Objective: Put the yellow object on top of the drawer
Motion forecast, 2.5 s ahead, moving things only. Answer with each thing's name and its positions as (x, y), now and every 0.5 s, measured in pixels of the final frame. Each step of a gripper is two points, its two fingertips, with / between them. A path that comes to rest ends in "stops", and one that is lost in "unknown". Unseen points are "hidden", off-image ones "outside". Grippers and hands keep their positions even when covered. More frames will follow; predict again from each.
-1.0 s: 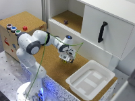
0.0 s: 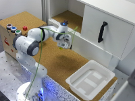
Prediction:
small yellow block: (61, 48) (49, 35) hidden hidden hidden hidden
gripper: (64, 46)/(61, 45) (52, 31)/(49, 31) (40, 24)/(37, 25) (34, 21)/(31, 22) (33, 20)/(31, 21) (36, 16)/(30, 19)

